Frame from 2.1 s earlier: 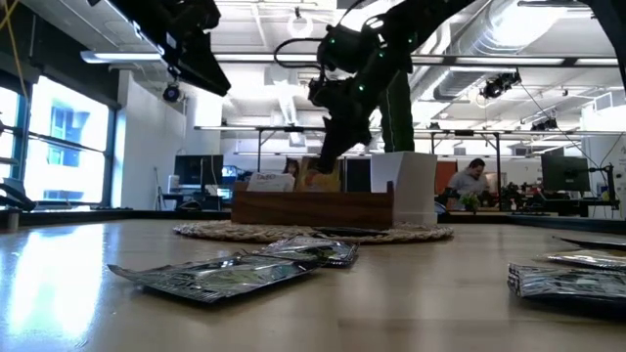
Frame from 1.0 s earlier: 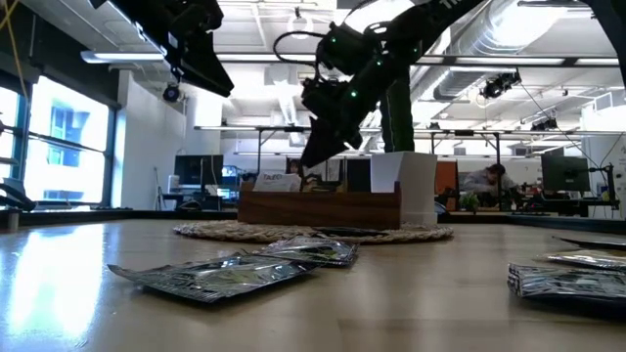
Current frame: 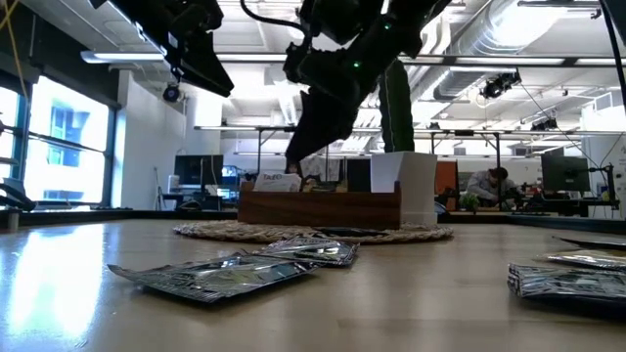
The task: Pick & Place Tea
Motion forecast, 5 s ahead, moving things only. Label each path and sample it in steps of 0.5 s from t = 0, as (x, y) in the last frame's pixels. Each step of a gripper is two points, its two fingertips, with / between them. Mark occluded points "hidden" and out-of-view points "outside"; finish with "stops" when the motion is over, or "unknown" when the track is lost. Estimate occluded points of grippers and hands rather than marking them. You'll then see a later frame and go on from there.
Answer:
yellow-orange tea packet: (593, 260) (593, 260) (593, 260) (593, 260) (593, 260) (593, 260) (593, 260) (592, 260) (592, 261) (591, 261) (440, 258)
robot's left gripper: (230, 94)/(234, 88) (231, 94)/(234, 88) (231, 94)/(234, 88) (231, 94)/(234, 88) (231, 94)/(234, 88) (231, 94)/(234, 88) (231, 94)/(234, 88) (231, 94)/(234, 88) (239, 84)/(244, 77) (240, 83)/(242, 73) (242, 81)/(239, 63)
robot's right gripper: (287, 157)/(291, 160) (369, 189)/(369, 191) (408, 177)/(403, 179) (406, 174)/(405, 174) (402, 173)/(402, 174) (393, 171)/(393, 171) (393, 171)/(393, 171) (445, 171)/(436, 174) outside/(590, 170) outside/(620, 233) (454, 265)/(433, 260)

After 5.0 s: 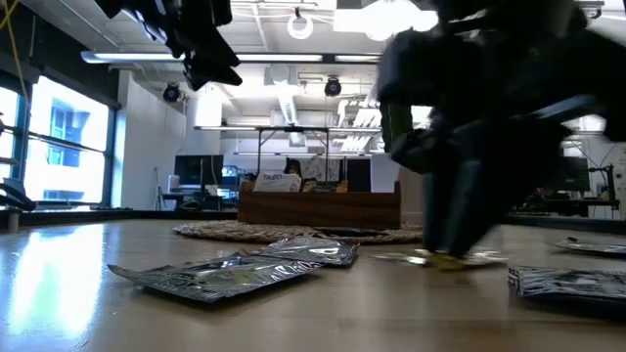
yellow-orange tea packet: (440, 258) (413, 252) (408, 250) (405, 249) (402, 247) (397, 247) (393, 247) (392, 243) (389, 231) (384, 212) (331, 137)
purple blackcurrant tea packet: (306, 251) (305, 250) (295, 244) (290, 247) (286, 248) (286, 248) (285, 248) (289, 248) (301, 246) stops
robot's left gripper: (242, 81)/(239, 63) (263, 99)/(247, 84) (332, 160)/(321, 159) (368, 186)/(358, 197) (345, 212)/(328, 228) (347, 203)/(330, 223) (342, 209)/(323, 229) (350, 221)/(334, 247) (366, 211)/(355, 234) (362, 212)/(362, 214) (328, 131)/(328, 132)
robot's right gripper: (454, 265)/(433, 260) (439, 212)/(422, 211) (466, 257)/(451, 248) (466, 273)/(449, 262) (464, 274)/(447, 263) (452, 272)/(436, 261) (447, 271)/(433, 261) (443, 270)/(429, 261) (430, 266)/(416, 257) (432, 254)/(418, 244) (469, 157)/(457, 155)

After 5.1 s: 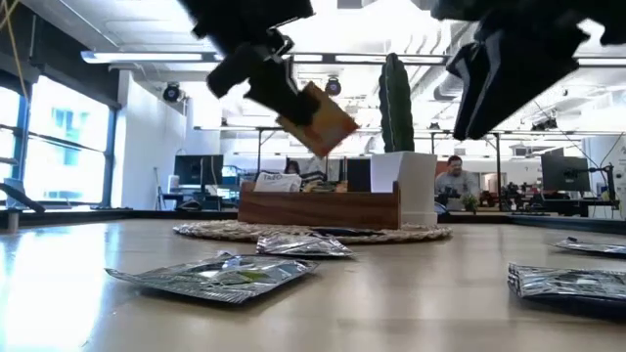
yellow-orange tea packet: (318, 119) (317, 156) (309, 169) (311, 172) (319, 180) (320, 186) stops
robot's left gripper: (312, 122)/(311, 123) (311, 154)/(310, 154) (303, 167)/(303, 167) (302, 167)/(302, 167) (306, 165)/(302, 167) (314, 147)/(313, 150) (273, 92)/(270, 90) (201, 79)/(198, 80) (272, 140)/(272, 134) (309, 226)/(312, 228) (331, 230)/(335, 232)
robot's right gripper: (469, 141)/(456, 142) (457, 132)/(447, 133) (457, 131)/(447, 133) (453, 130)/(443, 131) (450, 130)/(441, 131) (448, 141)/(439, 141) (376, 140)/(375, 143) (346, 132)/(352, 141) (386, 187)/(393, 189) (380, 217)/(388, 219) (382, 230)/(390, 231)

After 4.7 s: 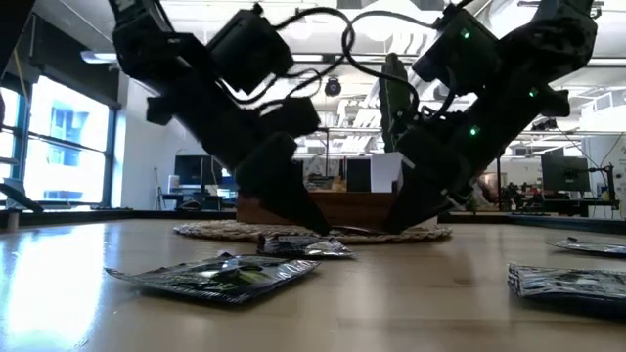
dark foil tea packet: (351, 231) (360, 232) (356, 232) (360, 188) (364, 153) hidden hidden hidden hidden hidden hidden
robot's left gripper: (325, 228)/(329, 230) (330, 231)/(334, 233) (330, 231)/(334, 233) (328, 226)/(333, 227) (327, 228)/(332, 229) (326, 228)/(331, 230) (340, 221)/(345, 219) (306, 179)/(305, 179) (214, 140)/(214, 140) (267, 197)/(267, 197) (260, 238)/(260, 238)
robot's right gripper: (384, 231)/(391, 232) (380, 228)/(388, 230) (388, 233)/(389, 233) (379, 194)/(379, 195) (363, 125)/(363, 125) (378, 161)/(378, 161) (369, 154)/(371, 151) (367, 102)/(366, 109) (330, 160)/(321, 159) (363, 245)/(342, 226) (349, 259)/(327, 233)

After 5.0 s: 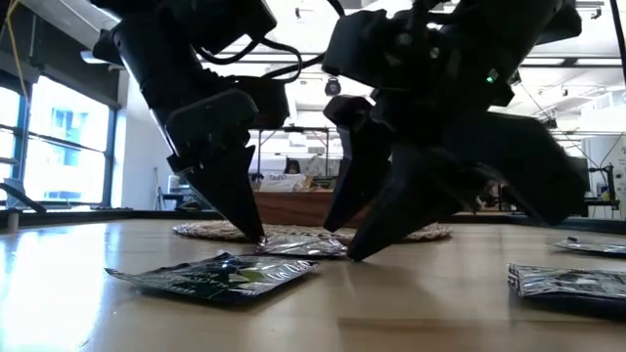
purple blackcurrant tea packet: (303, 245) (293, 241) (290, 227) (304, 206) (360, 230) (295, 191) (261, 172) (256, 154) (287, 168) (324, 192) (341, 203)
robot's left gripper: (260, 238)/(260, 238) (263, 244)/(263, 244) (261, 246)/(261, 246) (255, 246)/(255, 246) (276, 225)/(274, 223) (336, 137)/(311, 111) (303, 142)/(274, 99) (292, 138)/(286, 129) (281, 157)/(281, 156) (302, 170)/(301, 170) (305, 172)/(305, 172)
robot's right gripper: (349, 259)/(327, 233) (331, 250)/(314, 225) (328, 237)/(318, 221) (342, 188)/(340, 186) (397, 199)/(396, 198) (347, 177)/(347, 176) (310, 139)/(310, 138) (308, 137)/(308, 137) (317, 142)/(303, 120) (377, 136)/(372, 117) (438, 184)/(437, 177)

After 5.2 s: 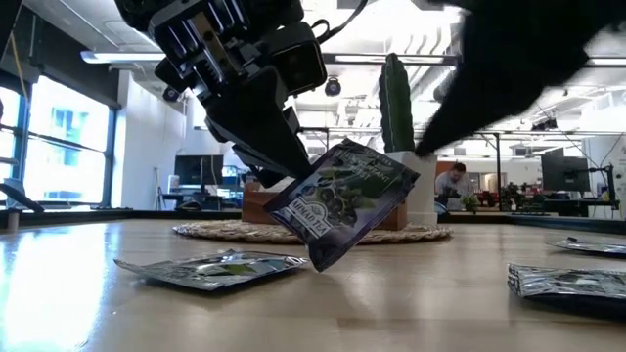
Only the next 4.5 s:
purple blackcurrant tea packet: (342, 203) (329, 213) (347, 265) (347, 260) (347, 256) (345, 251) (334, 244) (357, 238) (397, 212) (405, 193)
green and silver tea packet: (212, 269) (183, 268) (173, 267) stops
robot's left gripper: (305, 172)/(305, 172) (306, 170)/(306, 170) (305, 169)/(305, 169) (285, 173)/(285, 173) (334, 174)/(328, 161) (308, 252)/(305, 229) (302, 239)/(299, 221) (318, 240)/(318, 239) (373, 207)/(373, 207) (351, 202)/(351, 202)
robot's right gripper: (415, 157)/(417, 158) (364, 166)/(373, 175) (342, 174)/(349, 186) (376, 184)/(372, 193) (403, 266)/(401, 265) (411, 292)/(411, 292) (399, 286)/(399, 286) (378, 187)/(372, 187) (421, 140)/(418, 159) (411, 141)/(410, 160)

